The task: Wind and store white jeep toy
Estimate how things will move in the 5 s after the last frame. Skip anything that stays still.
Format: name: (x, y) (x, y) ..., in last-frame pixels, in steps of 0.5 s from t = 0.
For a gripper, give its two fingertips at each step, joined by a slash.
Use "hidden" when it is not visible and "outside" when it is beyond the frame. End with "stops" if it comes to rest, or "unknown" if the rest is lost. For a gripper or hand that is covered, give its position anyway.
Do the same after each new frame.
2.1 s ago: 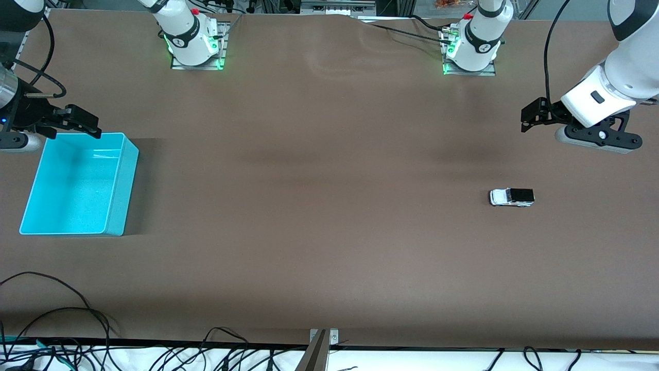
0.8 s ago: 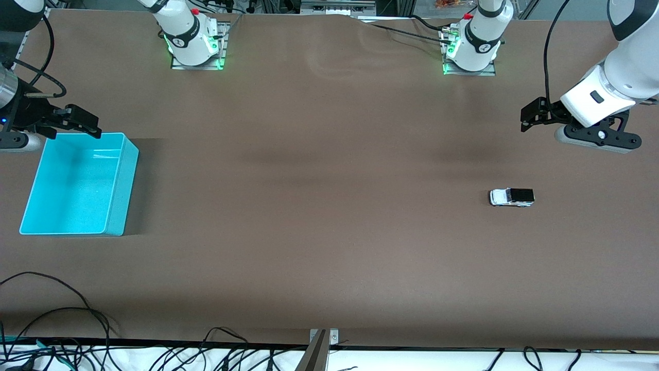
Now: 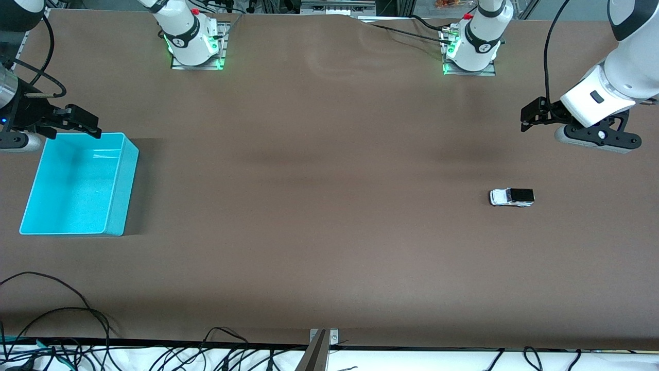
robot's left gripper: (525, 127)/(564, 134) (525, 127)/(564, 134) (525, 127)/(564, 134) (525, 126)/(564, 136) (530, 129)/(563, 152) (540, 137)/(562, 167) (548, 168)/(557, 200) (529, 180)/(533, 208) (522, 184)/(525, 209) (520, 185)/(522, 209) (518, 191)/(519, 205)

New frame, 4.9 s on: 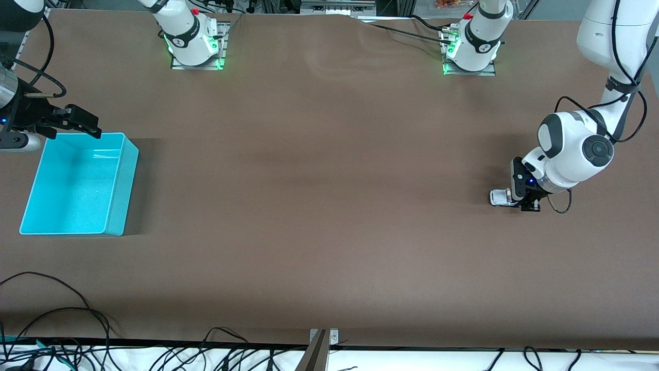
white jeep toy: (512, 197) (512, 197) (522, 196) (552, 193) (573, 191) (576, 190) (544, 190) (513, 191) (477, 192) (419, 196) (359, 200)
robot's left gripper: (518, 190)/(520, 206) (518, 191)/(519, 205) (528, 190)/(529, 203) (558, 186)/(560, 200) (579, 183)/(582, 196) (581, 179)/(584, 195) (605, 171)/(608, 200) (591, 173)/(599, 203) (561, 161)/(576, 191) (527, 143)/(552, 170) (518, 129)/(551, 149)

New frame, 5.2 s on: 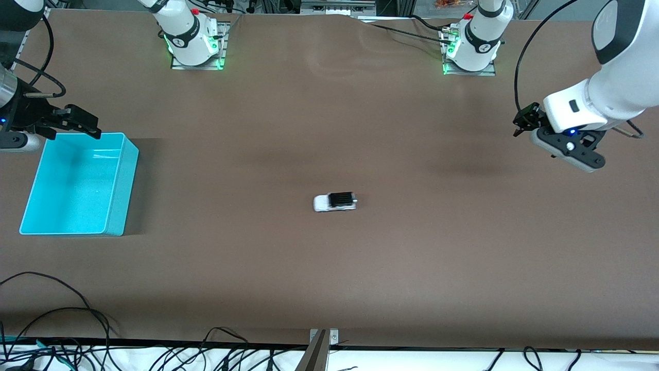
white jeep toy: (335, 202) (284, 206) (249, 208) (238, 210) (236, 210) (236, 210) hidden hidden hidden hidden (209, 208)
robot's left gripper: (519, 133)/(554, 152) (525, 131)/(564, 135) (535, 120)/(576, 121) (536, 119)/(577, 121) (533, 116)/(572, 119) stops
robot's right gripper: (56, 136)/(98, 135) (63, 138)/(103, 137) (76, 143)/(115, 139) (110, 167)/(143, 147) (156, 196)/(173, 166) (205, 216)/(209, 185) (229, 224)/(228, 196) (239, 220)/(236, 193) (239, 214)/(237, 196) (238, 214)/(237, 200) (208, 215)/(208, 199)

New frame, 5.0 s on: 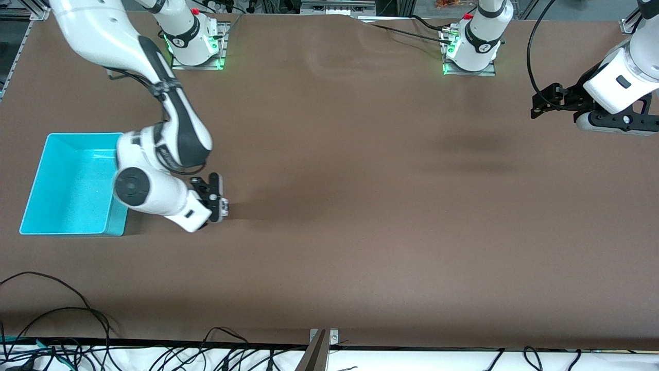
white jeep toy: (209, 208) (160, 187) (118, 170) (78, 156) (85, 154) (91, 155) (94, 156) stops
robot's right gripper: (208, 215)/(208, 199) (157, 193)/(158, 176) (104, 170)/(104, 152) (75, 164)/(75, 147) (85, 161)/(85, 146) (91, 161)/(92, 147) (97, 163)/(99, 149) (98, 164)/(99, 151) (94, 171)/(97, 146) (84, 179)/(85, 153) (68, 179)/(73, 149)

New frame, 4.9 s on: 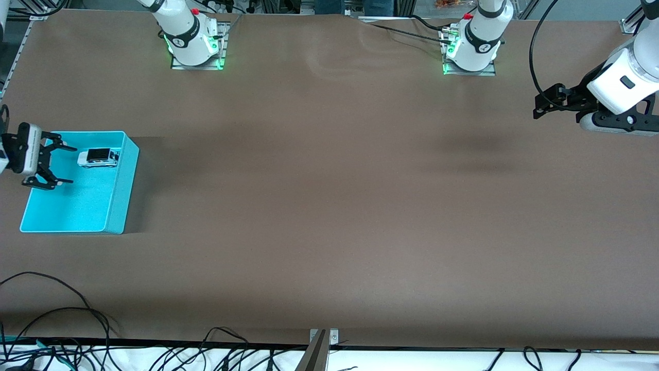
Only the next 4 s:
robot's right gripper: (71, 181)/(75, 151) (57, 175)/(67, 143) (53, 167)/(78, 139) (66, 163)/(100, 146) (58, 155)/(99, 141) (48, 134)/(92, 131) (49, 124)/(91, 123) stops

